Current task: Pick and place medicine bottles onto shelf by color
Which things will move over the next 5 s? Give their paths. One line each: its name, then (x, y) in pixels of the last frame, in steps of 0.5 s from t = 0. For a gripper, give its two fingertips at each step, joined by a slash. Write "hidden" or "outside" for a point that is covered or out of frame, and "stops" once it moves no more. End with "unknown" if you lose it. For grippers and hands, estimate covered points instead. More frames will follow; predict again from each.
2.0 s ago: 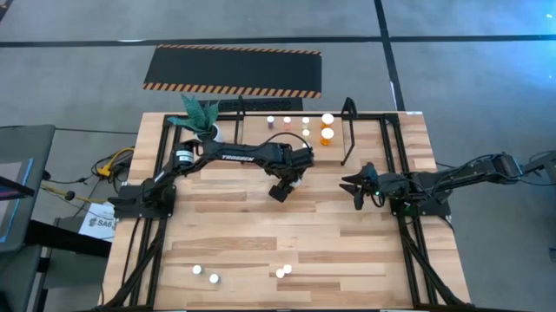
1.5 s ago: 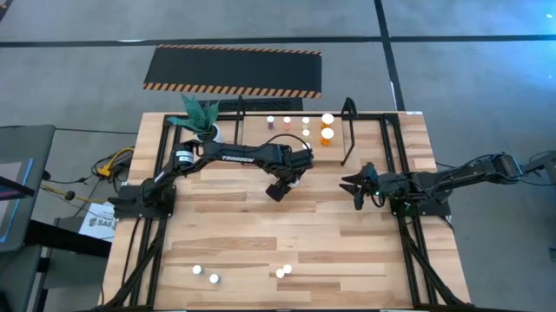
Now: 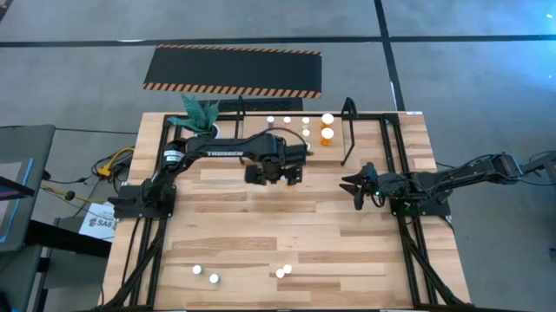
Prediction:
small gray bottle with white cap: (198, 270) (198, 270) (198, 270) hidden hidden hidden hidden hidden hidden hidden (232, 211)
robot's left gripper: (271, 183)/(290, 184) (239, 206)/(256, 203) (206, 244)/(212, 239) (192, 254)/(197, 250) (188, 260)/(205, 250) (190, 269)/(209, 260) (191, 273)/(209, 265) (197, 270)/(205, 267) (199, 269)/(204, 267) (217, 245)/(221, 244) (234, 212)/(238, 212)

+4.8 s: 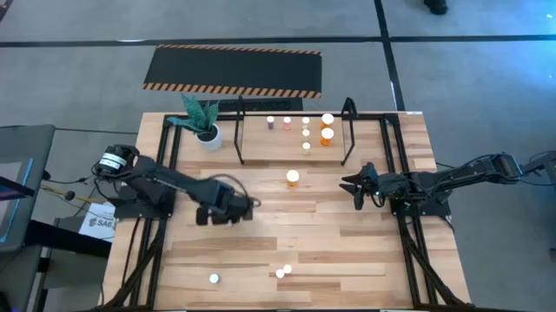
small gray bottle with white cap: (229, 222) (236, 196) (235, 185) (235, 183) hidden hidden hidden hidden (237, 182) stops
robot's left gripper: (229, 224)/(233, 224) (237, 198)/(241, 197) (236, 185)/(240, 185) (233, 182)/(237, 181) (231, 183)/(239, 182) (237, 185)/(249, 184) (233, 214)/(245, 213) (221, 252)/(234, 247) (208, 276)/(221, 269) (211, 280)/(223, 272) (211, 282)/(224, 275)

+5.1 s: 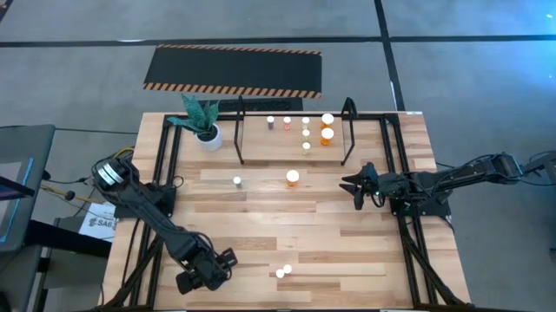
small purple bottle with white cap: hidden hidden hidden hidden (239, 205) (243, 199) (249, 194) (258, 182) hidden hidden hidden
robot's left gripper: (211, 283)/(224, 276) (213, 283)/(221, 278) (219, 275)/(224, 273) (230, 246)/(235, 246) (238, 218)/(242, 218) (242, 201)/(247, 201) (246, 196)/(251, 197) (257, 182)/(261, 183) (260, 166)/(264, 167) (261, 172)/(265, 174) (262, 190)/(266, 192)

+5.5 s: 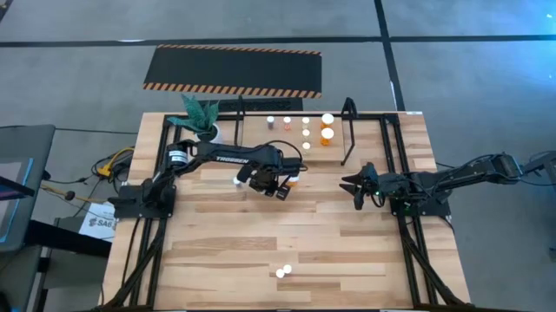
robot's left gripper: (262, 192)/(266, 194) (261, 191)/(265, 193) (257, 190)/(266, 194) (258, 185)/(269, 190) (256, 186)/(267, 190) (258, 185)/(266, 188) (253, 169)/(262, 171) (252, 178)/(262, 178) (249, 181)/(265, 180) (253, 183)/(269, 181) (255, 189)/(270, 186)

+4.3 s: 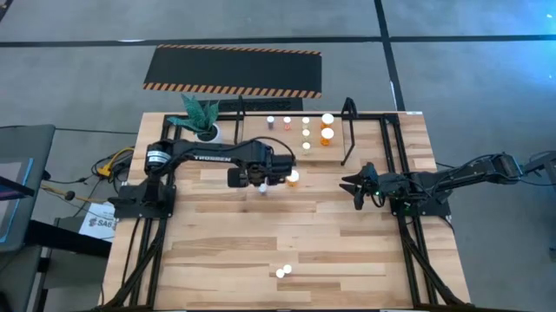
robot's left gripper: (250, 184)/(266, 183) (255, 188)/(270, 186) (256, 190)/(271, 188) (258, 190)/(267, 188) (260, 190)/(265, 189) (261, 189)/(266, 189) (262, 164)/(267, 164) (265, 144)/(270, 145) (268, 135)/(272, 138) stops

